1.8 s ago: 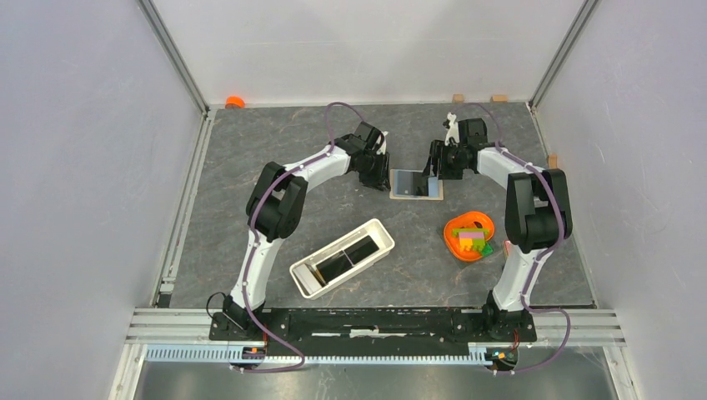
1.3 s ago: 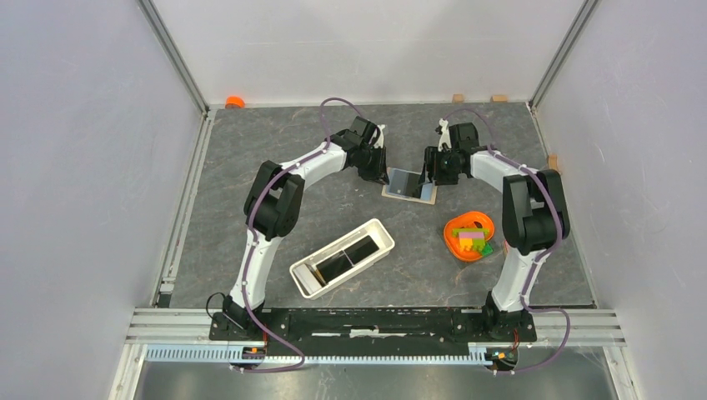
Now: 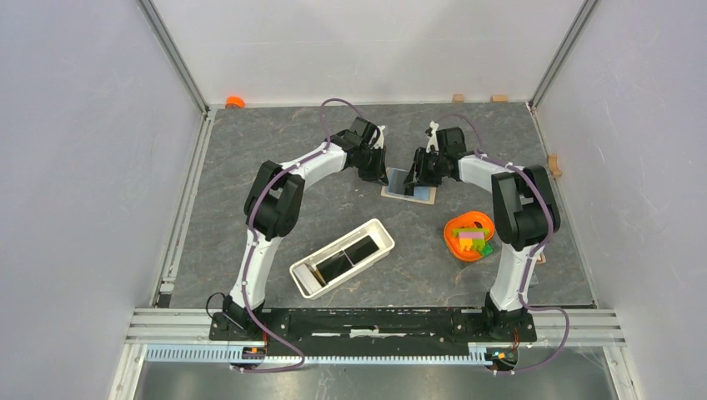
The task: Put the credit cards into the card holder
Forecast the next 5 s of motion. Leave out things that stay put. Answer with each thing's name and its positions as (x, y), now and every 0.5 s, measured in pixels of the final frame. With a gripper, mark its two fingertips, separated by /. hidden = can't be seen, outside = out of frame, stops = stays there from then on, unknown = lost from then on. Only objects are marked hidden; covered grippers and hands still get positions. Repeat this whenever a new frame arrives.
black credit card: (410, 185) (398, 183) stops
robot's left gripper: (388, 184)/(388, 184) (390, 184)/(390, 184) (373, 181)/(381, 181) (372, 181)/(380, 181) (375, 186)/(380, 185) (378, 186)/(383, 186) (350, 173)/(370, 171) (279, 176)/(307, 171) (260, 174)/(289, 168) stops
robot's right gripper: (405, 182)/(413, 184) (395, 181)/(403, 182) (396, 181)/(405, 183) (399, 184)/(407, 186) (395, 184)/(402, 186) (393, 181)/(400, 183) (403, 163)/(417, 164) (351, 236)/(367, 223) (299, 278)/(319, 257) (292, 296)/(312, 273) (293, 295)/(311, 272)

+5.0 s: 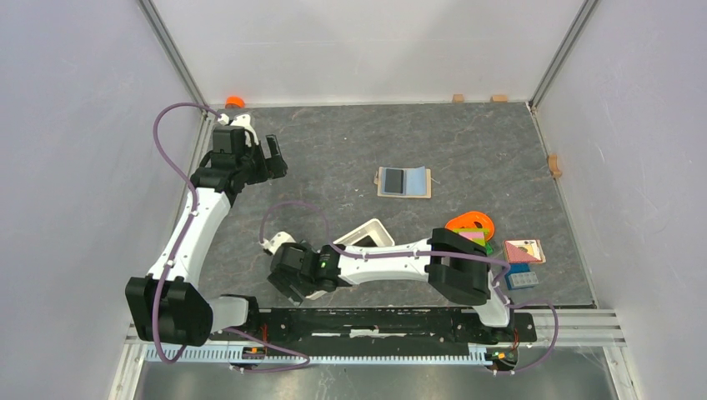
black credit card: hidden hidden hidden hidden hidden hidden hidden hidden (359, 207) (353, 189) (353, 191)
robot's left gripper: (255, 173)/(285, 166) (255, 173)/(285, 166) (255, 173)/(284, 166) (255, 173)/(284, 166) (255, 173)/(284, 166) (255, 173)/(284, 166) (255, 174)/(285, 167) (261, 177)/(290, 171) (299, 169)/(318, 171) (347, 191)/(351, 201) (355, 193)/(355, 193)
robot's right gripper: (293, 295)/(311, 272) (296, 289)/(310, 274) (300, 286)/(312, 275) (301, 286)/(312, 275) (308, 282)/(312, 278) (311, 280)/(311, 279) (317, 275)/(317, 275) (330, 253)/(330, 253) (363, 204)/(363, 204) (362, 185)/(362, 185) (362, 189)/(362, 189)

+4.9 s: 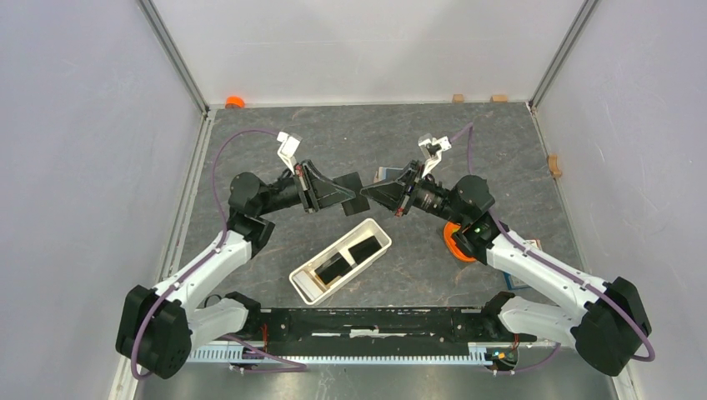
black credit card: (351, 193) (369, 175) (385, 172) (399, 174) (398, 177) (398, 179) (401, 179) stops
robot's left gripper: (355, 193)/(355, 193) (369, 173)/(369, 173) (399, 173)/(399, 173) (401, 175)/(401, 175) (401, 180)/(401, 180) (402, 181)/(402, 181) (405, 179)/(405, 179) stops
robot's right gripper: (361, 189)/(361, 189) (393, 171)/(411, 165) (419, 183)/(434, 183) (417, 180)/(427, 180) (421, 183)/(423, 183) stops

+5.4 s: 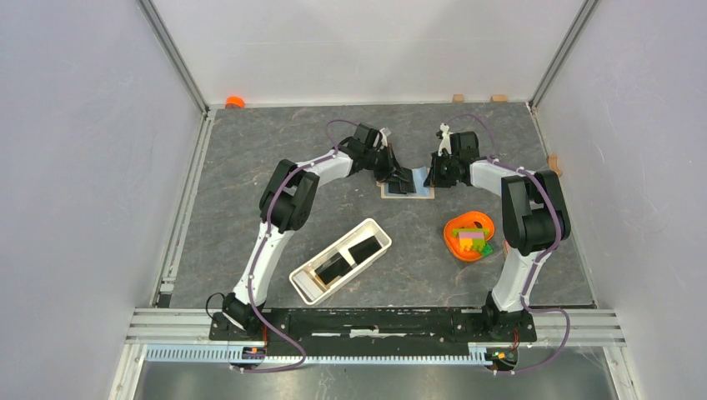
robot's left gripper: (409, 181)/(409, 181) (409, 182)/(409, 182) (410, 184)/(410, 184) (414, 184)/(415, 184) (408, 186)/(420, 182) (399, 184)/(414, 181) (395, 181)/(410, 179) (396, 182)/(410, 180) (402, 186)/(416, 183) (412, 185)/(425, 183) (410, 184)/(423, 182)

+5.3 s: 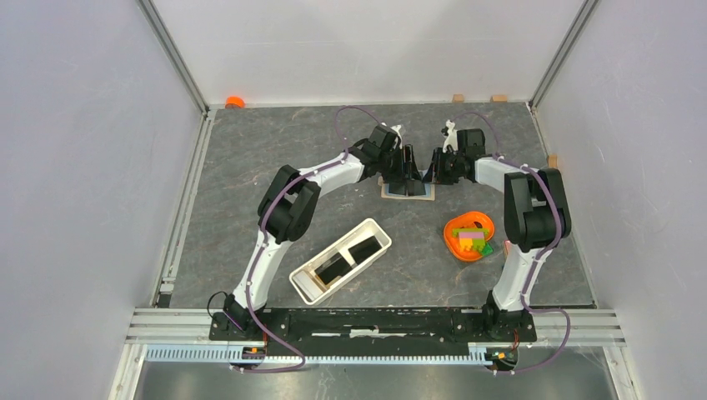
tan card holder with blue sleeves: (408, 185) (408, 185) (408, 184) (410, 183) (405, 186) (400, 189) (395, 192) (384, 194) (387, 196) (391, 199) (395, 201)
black credit card: (398, 183) (398, 183) (398, 183) (400, 181) (395, 184) (390, 187) (384, 190) (374, 190) (376, 193) hidden hidden
black credit card: (415, 183) (416, 183) (417, 183) (420, 182) (415, 186) (410, 189) (404, 193) (392, 196) (389, 196) hidden hidden
robot's left gripper: (405, 181)/(420, 179) (404, 180)/(419, 178) (408, 179)/(423, 176) (414, 176)/(428, 173) (399, 177)/(417, 177) (362, 178)/(385, 181) (367, 186)/(367, 186) (363, 174)/(363, 174) (377, 173)/(377, 173) (396, 178)/(396, 178) (417, 204)/(424, 204)
robot's right gripper: (424, 180)/(428, 181) (427, 176)/(428, 176) (427, 177)/(427, 177) (429, 176)/(429, 176) (425, 180)/(425, 180) (417, 184)/(417, 184) (415, 187)/(415, 187) (412, 186)/(432, 186) (435, 182)/(461, 185) (441, 180)/(468, 182) (435, 188)/(460, 189)

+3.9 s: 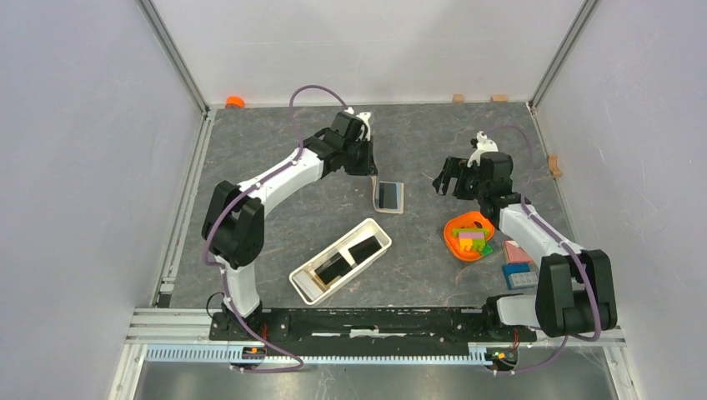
tan card holder with blue sleeves: (387, 196) (391, 198) (395, 201) (396, 201) (396, 200) (396, 199) (399, 197) (401, 190) (398, 171) (383, 200) (376, 211)
robot's left gripper: (376, 173)/(376, 173) (396, 178)/(396, 178) (417, 204)/(423, 204) (396, 178)/(420, 181) (376, 190)/(389, 189) (377, 200)/(389, 199) (387, 199)/(396, 197) (401, 194)/(401, 194) (388, 176)/(388, 176) (370, 203)/(370, 203) (336, 187)/(354, 191)
robot's right gripper: (434, 182)/(460, 185) (441, 180)/(469, 182) (434, 188)/(460, 189) (433, 191)/(459, 192) (402, 196)/(425, 196) (403, 204)/(421, 205) (409, 203)/(418, 204) (415, 200)/(433, 200) (415, 173)/(439, 162) (383, 201)/(385, 190) (389, 186)/(390, 185)

